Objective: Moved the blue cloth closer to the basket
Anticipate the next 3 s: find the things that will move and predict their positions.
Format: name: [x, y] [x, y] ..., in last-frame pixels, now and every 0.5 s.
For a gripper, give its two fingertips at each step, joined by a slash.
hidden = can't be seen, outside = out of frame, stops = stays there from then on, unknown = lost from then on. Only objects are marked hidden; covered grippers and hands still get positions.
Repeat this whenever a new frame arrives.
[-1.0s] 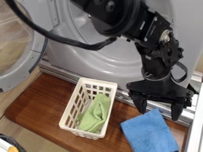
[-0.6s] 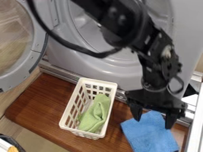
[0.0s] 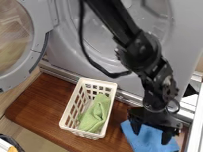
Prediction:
blue cloth: [149, 135] [147, 135] [146, 134] [128, 132] [110, 130] [93, 127] [92, 127]
white plastic basket: [89, 108] [89, 108] [89, 108] [82, 107] [73, 104] [61, 100] [61, 100]
green cloth: [95, 115] [95, 115] [95, 115] [87, 114] [76, 111] [62, 107] [62, 107]
black robot gripper: [136, 135]/[164, 144] [137, 137]/[162, 147] [137, 139]/[160, 150] [119, 136]/[141, 143] [100, 133]/[123, 137] [85, 132]/[107, 134] [89, 125]/[114, 127]

